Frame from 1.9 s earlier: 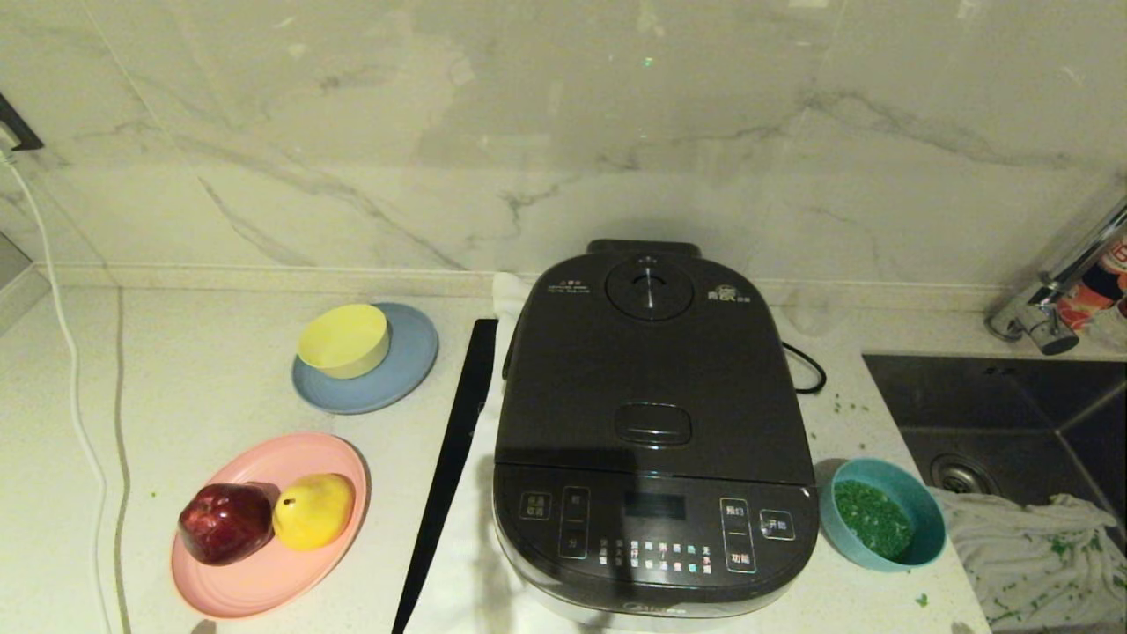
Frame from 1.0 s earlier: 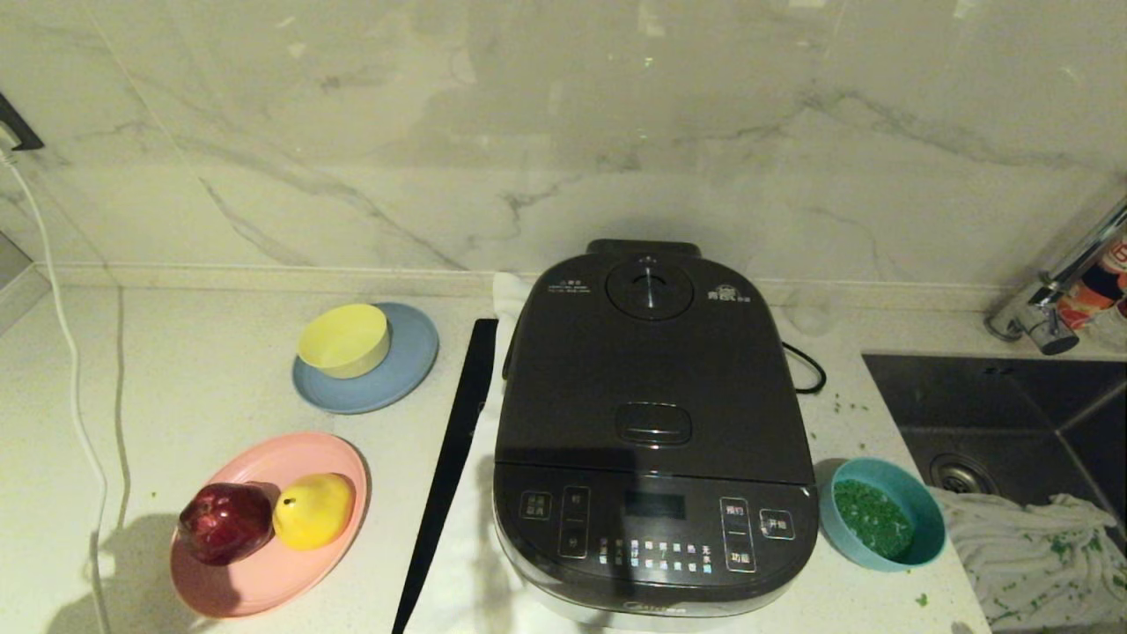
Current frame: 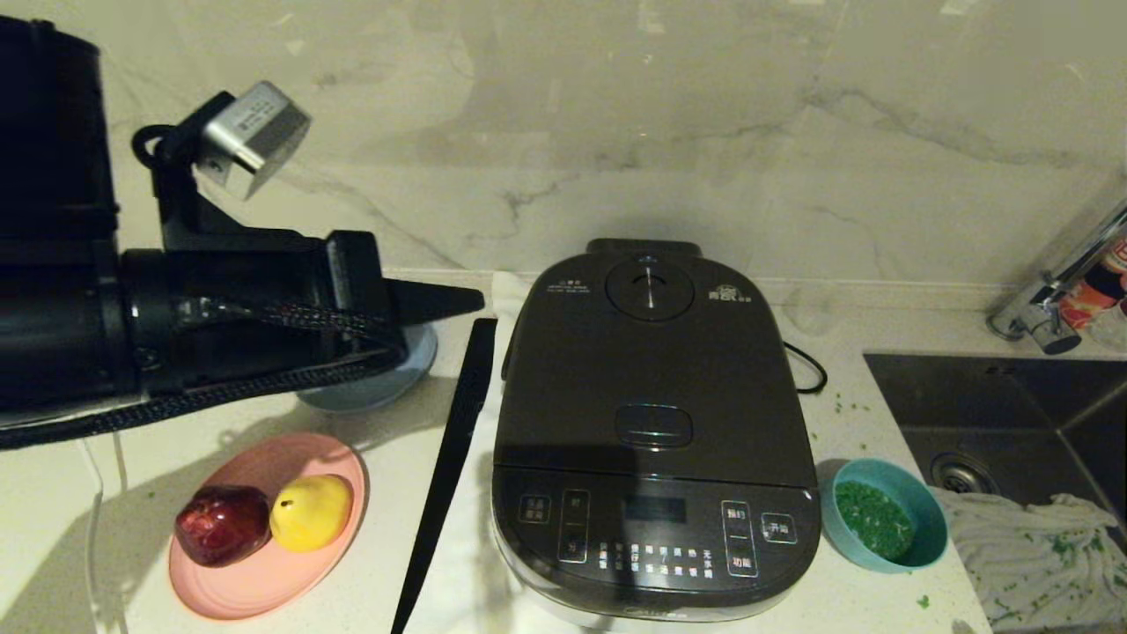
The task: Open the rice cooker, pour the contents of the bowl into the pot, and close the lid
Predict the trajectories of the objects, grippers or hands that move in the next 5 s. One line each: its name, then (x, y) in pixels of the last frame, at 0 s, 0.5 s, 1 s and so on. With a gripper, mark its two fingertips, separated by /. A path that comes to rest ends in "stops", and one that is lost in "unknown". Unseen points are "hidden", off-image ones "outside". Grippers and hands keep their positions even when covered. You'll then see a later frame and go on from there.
dark rice cooker lid: (653, 368) (653, 368) (653, 368) (653, 368) (653, 368) (653, 368) (653, 368) (653, 368) (653, 368) (661, 356) (678, 293)
robot's left gripper: (479, 298)/(480, 298) (574, 372)/(575, 372) (606, 375)/(608, 375) (622, 358)/(623, 358) (645, 366)/(646, 366) (648, 379)/(649, 379) (642, 377)/(643, 377) (631, 394)/(633, 394) (643, 429)/(645, 429) (641, 398)/(642, 398) (615, 301)/(617, 301)

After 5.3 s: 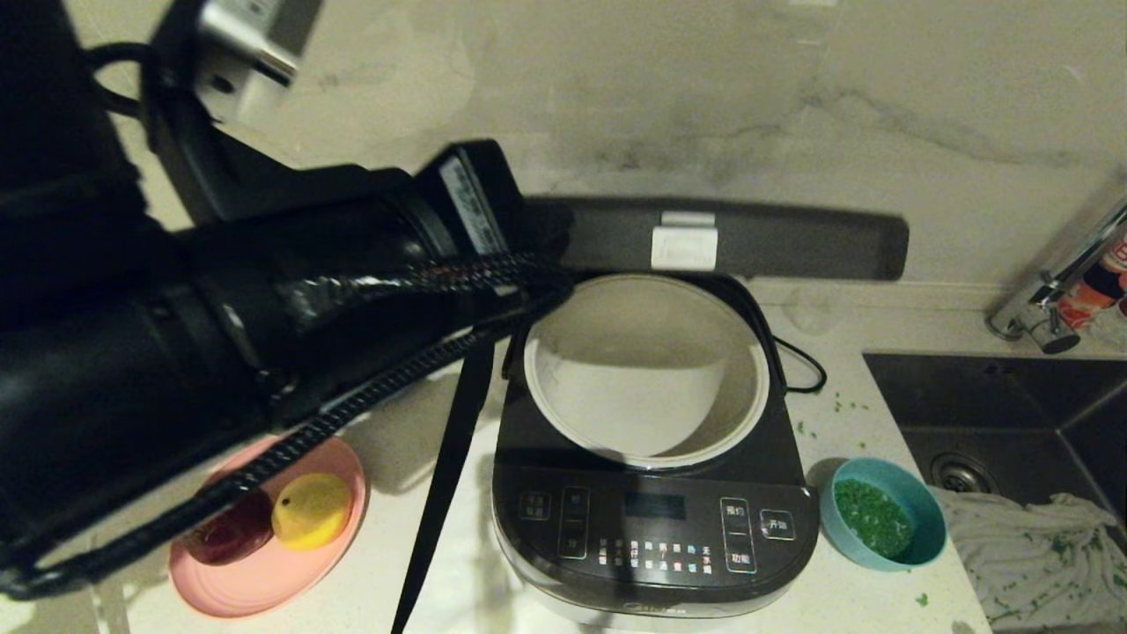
dark rice cooker lid: (690, 238) (689, 207) (688, 176) (687, 155) (687, 151) (684, 133) (680, 114) stops
robot's left gripper: (562, 213)/(563, 213) (306, 109)/(306, 108) (502, 412)/(504, 412) (619, 264)/(621, 264) (648, 199)/(649, 199) (633, 142)/(635, 142) (634, 121)/(636, 121) (630, 119)/(631, 119) (547, 117)/(548, 117) (100, 171)/(102, 170) outside

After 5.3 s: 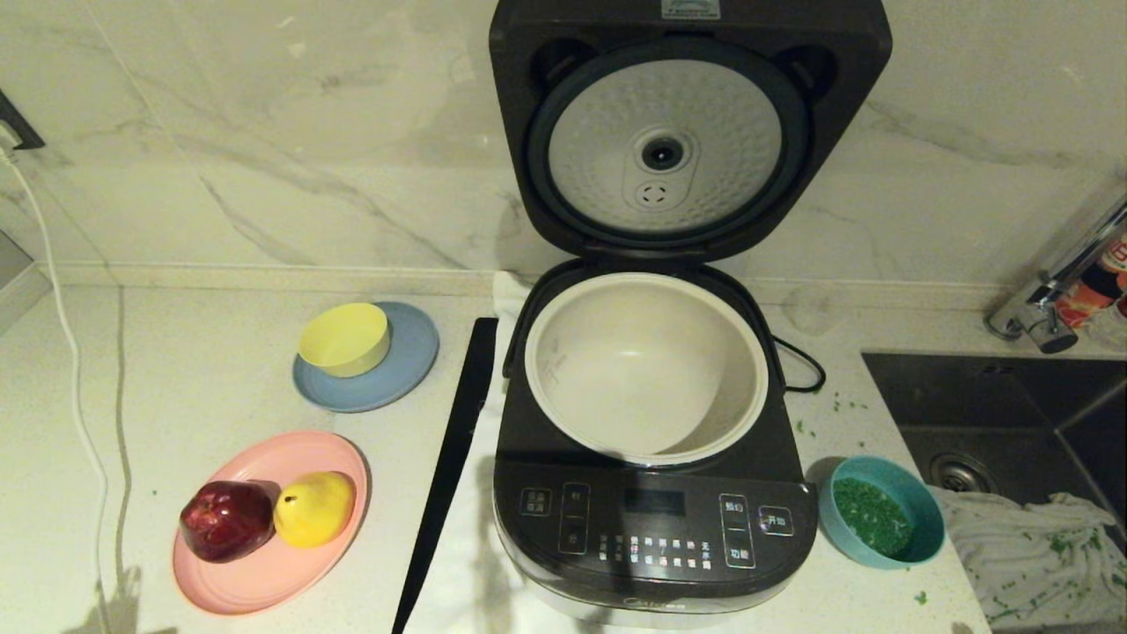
robot's right gripper: outside outside outside outside outside outside (1063, 298)/(1065, 299) (1040, 293)/(1042, 293) (1032, 276)/(1034, 276) stops

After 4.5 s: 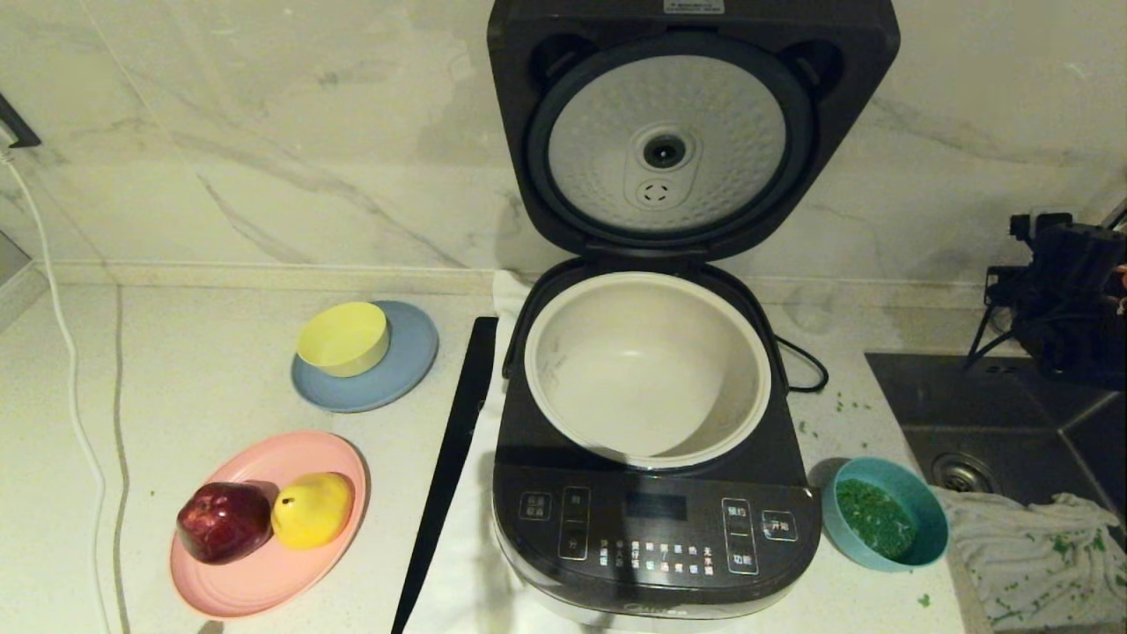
robot's right gripper: (1030, 269)/(1031, 269) (1032, 276)/(1033, 276) (1032, 295)/(1033, 295) (1042, 299)/(1044, 299) (1050, 283)/(1052, 283) (1052, 298)/(1053, 299) (1064, 280)/(1065, 280) (966, 315)/(967, 315) (954, 406)/(956, 406) (939, 457)/(941, 458) (916, 465)/(952, 476)

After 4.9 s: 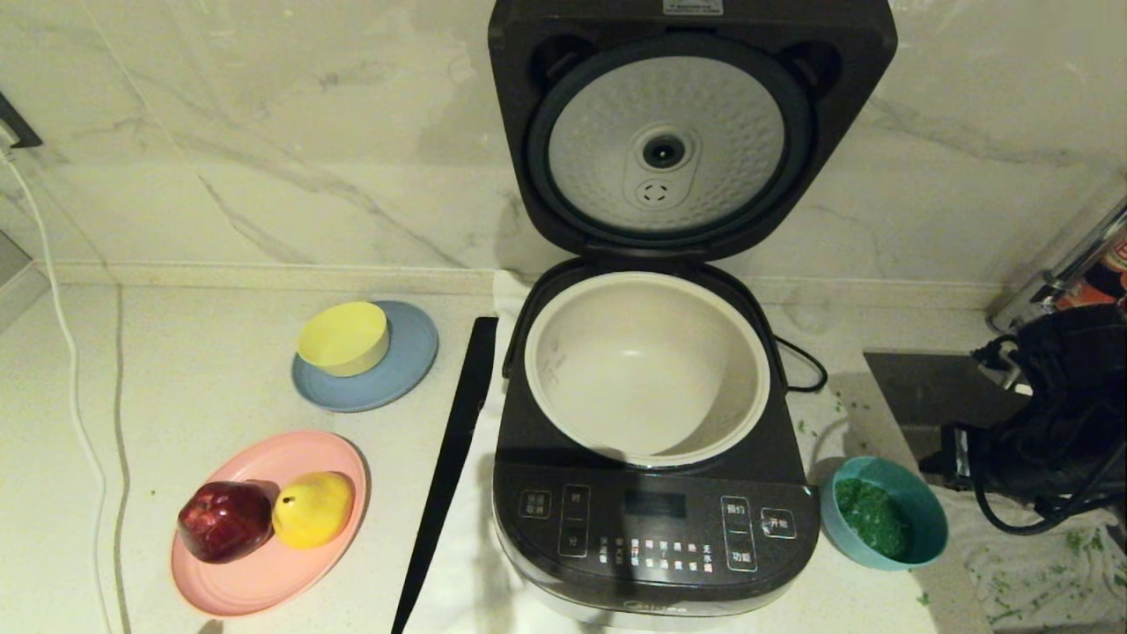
teal bowl of chopped greens: (884, 514) (884, 514) (884, 514) (884, 514) (884, 514) (899, 506) (917, 486) (1004, 438) (1120, 435) (1125, 453) (1125, 454)
robot's right gripper: (919, 464)/(948, 473) (899, 470)/(966, 489) (888, 472)/(967, 496) (883, 485)/(968, 511) (900, 498)/(958, 516) (928, 517)/(931, 518) (947, 497)/(950, 498) (1035, 459)/(1038, 460) outside outside outside

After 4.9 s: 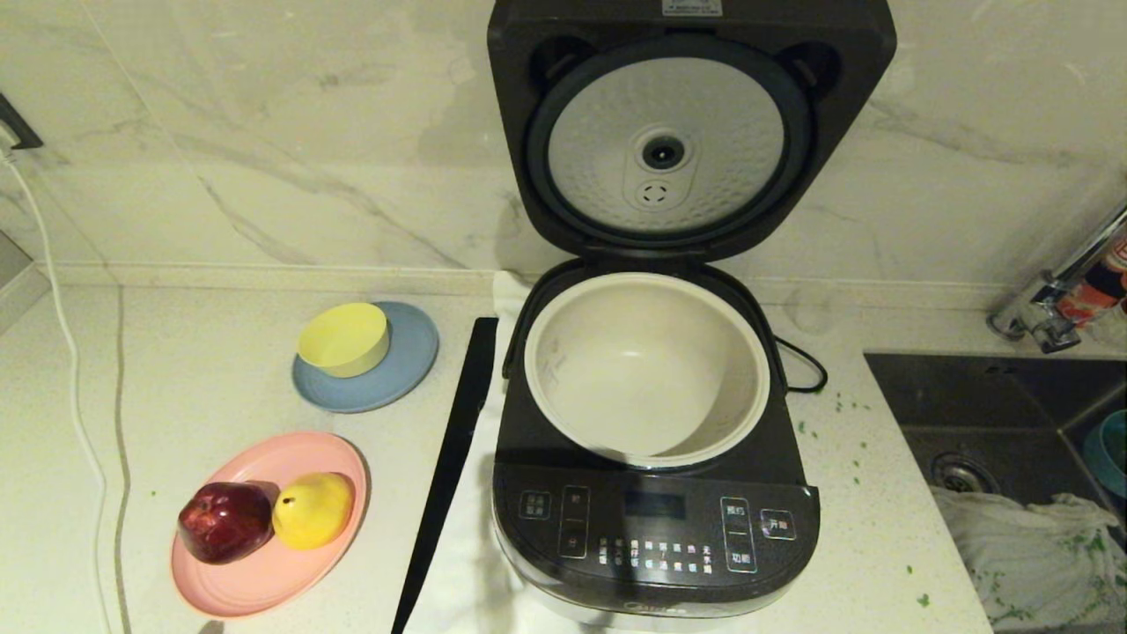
teal bowl of chopped greens: (1125, 454) (1125, 453) (1067, 435) (978, 395) (913, 334) (845, 289) (784, 274) (729, 269) (675, 265) (651, 285) (648, 291)
robot's right gripper: outside outside (1104, 468)/(1107, 470) (1002, 418)/(1005, 420) (939, 343)/(943, 344) (876, 292)/(879, 292) (795, 281)/(798, 281) (739, 271)/(742, 271) (705, 270)/(708, 271) (687, 287)/(690, 287) (693, 268)/(696, 268)

